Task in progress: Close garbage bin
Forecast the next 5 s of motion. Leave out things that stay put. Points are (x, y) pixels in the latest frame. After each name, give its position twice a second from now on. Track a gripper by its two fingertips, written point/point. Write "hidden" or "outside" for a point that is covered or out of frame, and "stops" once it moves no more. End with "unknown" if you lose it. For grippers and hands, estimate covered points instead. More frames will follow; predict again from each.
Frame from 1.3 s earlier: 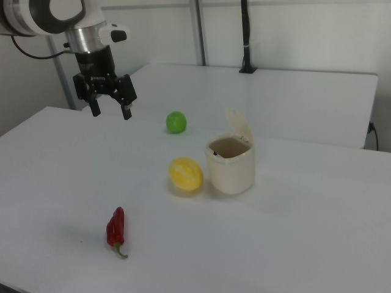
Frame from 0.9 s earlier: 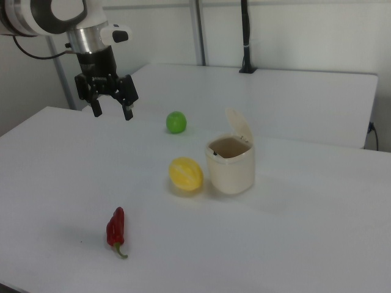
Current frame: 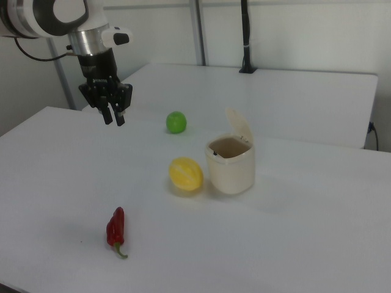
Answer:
white garbage bin lid: (239, 126) (239, 126) (239, 126) (239, 126) (239, 126) (239, 126) (239, 126) (236, 129) (233, 136) (230, 143) (229, 145)
gripper: (123, 125)/(111, 124) (117, 125)/(117, 125) (145, 120)/(145, 120) (191, 107)/(191, 106) (226, 94)/(226, 93) (242, 97)/(242, 97) (245, 106)/(244, 106) (239, 120)/(239, 120) (226, 137)/(226, 137) (222, 143)/(221, 143) (221, 147)/(221, 147)

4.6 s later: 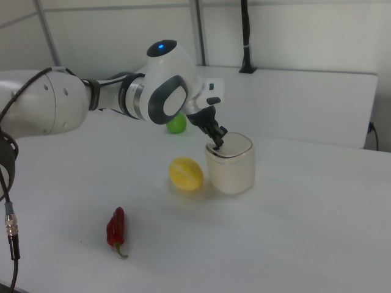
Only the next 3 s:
gripper: (222, 144)/(221, 144) (221, 147)/(221, 147) (221, 148)/(221, 147) (218, 145)/(218, 144) (172, 124)/(172, 124) (124, 120)/(124, 120) (116, 127)/(102, 125)

